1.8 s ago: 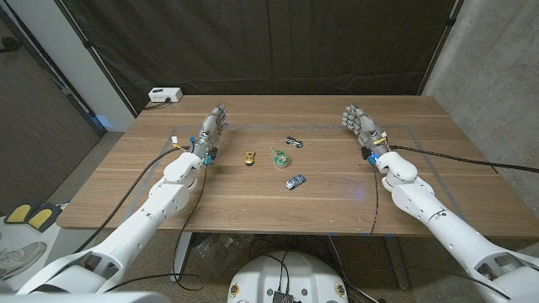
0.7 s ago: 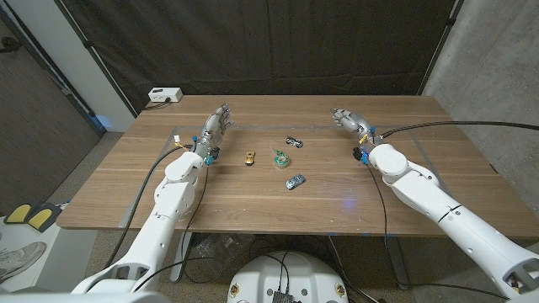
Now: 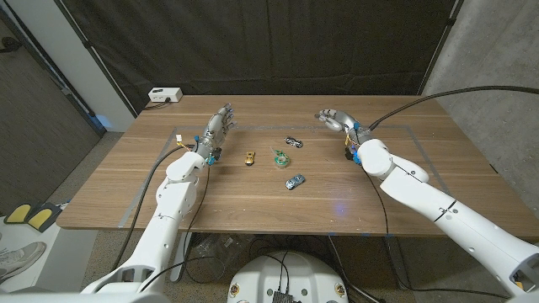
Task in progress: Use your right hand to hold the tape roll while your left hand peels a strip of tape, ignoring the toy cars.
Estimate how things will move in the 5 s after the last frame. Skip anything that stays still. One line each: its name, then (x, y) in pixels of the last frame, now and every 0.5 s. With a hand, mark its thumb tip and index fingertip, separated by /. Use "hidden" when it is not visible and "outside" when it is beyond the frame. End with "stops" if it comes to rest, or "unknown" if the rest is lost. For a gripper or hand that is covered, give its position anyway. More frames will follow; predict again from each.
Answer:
right robot hand: (320, 119)/(316, 114) (307, 119)/(311, 114) (299, 123)/(303, 116) (291, 128)/(295, 119) (284, 135)/(290, 125) (283, 141)/(288, 132) (284, 146)/(287, 139) (281, 151)/(286, 144) (279, 152)/(285, 147) (282, 156)/(286, 150) (286, 157)/(287, 151)

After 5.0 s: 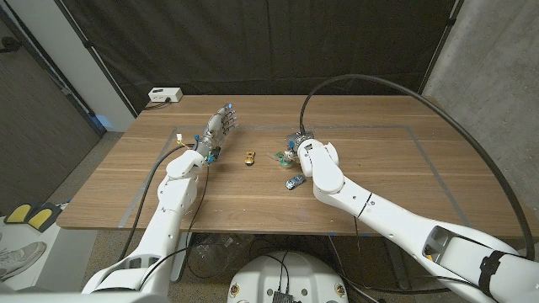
green tape roll dispenser: (285, 159) (288, 157) (290, 157) (290, 157) (291, 153) (293, 148) (293, 144) (290, 140) (287, 137) (283, 135) (282, 133)
left robot hand: (227, 110)/(230, 104) (226, 110)/(229, 104) (226, 109)/(230, 104) (226, 108)/(233, 103) (231, 107)/(240, 102) (238, 108)/(248, 102) (246, 109)/(255, 101) (254, 111)/(259, 101) (259, 114)/(265, 103) (265, 116)/(271, 104) (267, 117)/(273, 107)
right robot hand: (286, 157)/(287, 151) (287, 157)/(288, 149) (287, 157)/(288, 149) (289, 156)/(288, 147) (292, 152)/(291, 144) (295, 148)/(295, 139) (295, 144)/(295, 136) (293, 140)/(292, 132) (290, 138)/(288, 130) (287, 135)/(284, 127) (286, 133)/(283, 125)

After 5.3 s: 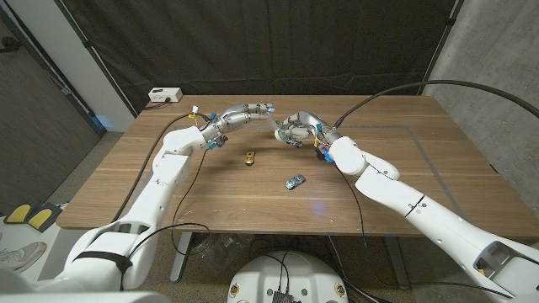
left robot hand: (268, 117)/(274, 109) (267, 116)/(272, 111) (268, 116)/(271, 113) (268, 116)/(272, 115) (270, 117)/(274, 118) (269, 116)/(274, 117) (268, 113)/(270, 115) (267, 116)/(270, 112) (266, 119)/(269, 109) (263, 119)/(266, 107) (258, 114)/(260, 109)
right robot hand: (286, 132)/(282, 125) (286, 132)/(283, 124) (286, 130)/(284, 123) (286, 128)/(284, 121) (290, 127)/(289, 119) (291, 127)/(292, 119) stops

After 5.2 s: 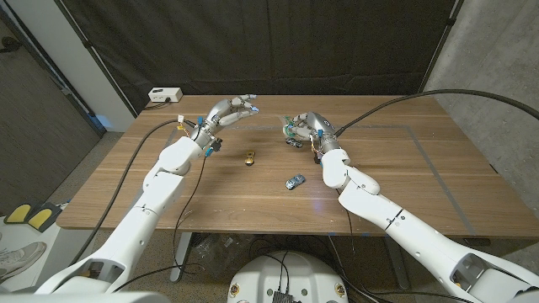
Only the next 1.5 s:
left robot hand: (256, 112)/(258, 109) (255, 110)/(251, 98) (250, 109)/(243, 90) (235, 113)/(228, 97)

